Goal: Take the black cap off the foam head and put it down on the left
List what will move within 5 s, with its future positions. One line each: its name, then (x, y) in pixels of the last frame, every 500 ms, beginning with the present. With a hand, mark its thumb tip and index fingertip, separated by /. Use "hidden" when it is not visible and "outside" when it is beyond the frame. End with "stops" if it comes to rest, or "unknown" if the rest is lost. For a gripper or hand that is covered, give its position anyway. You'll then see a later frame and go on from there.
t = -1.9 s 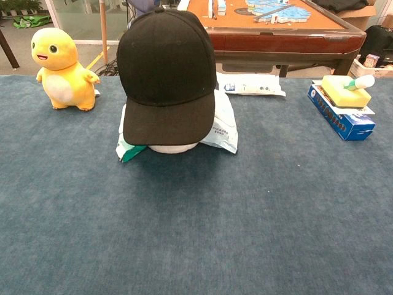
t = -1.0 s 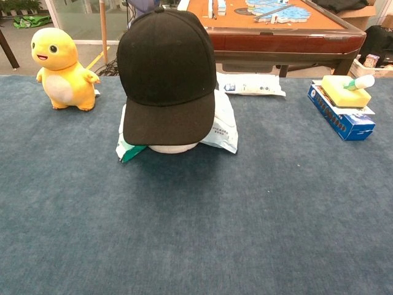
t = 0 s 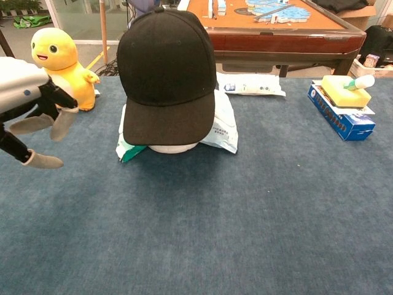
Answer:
black baseball cap: (166, 77) (166, 77) (166, 77) (166, 77) (166, 77) (166, 77) (166, 76) (166, 77) (167, 75) (167, 66) (168, 63)
five-fingered robot hand: (62, 163)/(55, 140) (101, 162)/(97, 139) (114, 161)/(109, 139) (126, 163)/(122, 140) (138, 162)/(134, 140) (144, 153)/(139, 131) (144, 149)/(138, 127) (153, 156)/(147, 133) (164, 150)/(158, 128) (158, 129)/(161, 98) (155, 121)/(161, 86)

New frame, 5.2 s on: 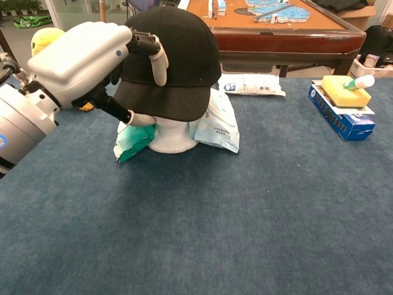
black baseball cap: (168, 63) (168, 61) (167, 57) (167, 49) (167, 42) (164, 39) (163, 36) (163, 35) stops
five-fingered robot hand: (155, 120)/(161, 85) (154, 114)/(156, 92) (155, 102)/(155, 89) (156, 85)/(154, 75) (153, 67)/(150, 59) (144, 55)/(141, 47) (148, 41)/(145, 33) (154, 37)/(151, 27) (150, 38)/(147, 30) (151, 29)/(148, 19) (159, 16)/(155, 6)

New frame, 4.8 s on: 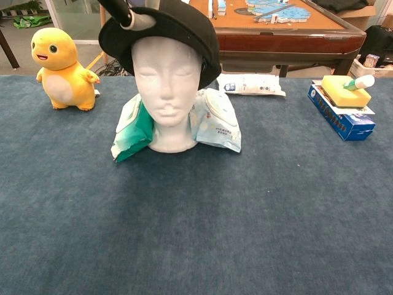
black baseball cap: (161, 33) (165, 33) (166, 30) (165, 26) (154, 23) (125, 21) (83, 22) (56, 28) (38, 40) (21, 50) (14, 65)
yellow plush dinosaur: (64, 70) (64, 70) (64, 70) (64, 70) (64, 70) (64, 70) (63, 70) (60, 73) (52, 79) (44, 85) (29, 119)
five-fingered robot hand: (155, 21)/(152, 10) (165, 9)/(161, 0) (168, 0)/(165, 0) outside outside outside outside outside outside outside outside

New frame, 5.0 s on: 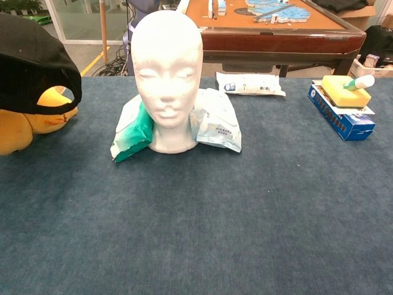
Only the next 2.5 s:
black baseball cap: (14, 65) (19, 80) (27, 121) (34, 160) (35, 168) (35, 168)
yellow plush dinosaur: (29, 119) (27, 121) (26, 115) (25, 112) stops

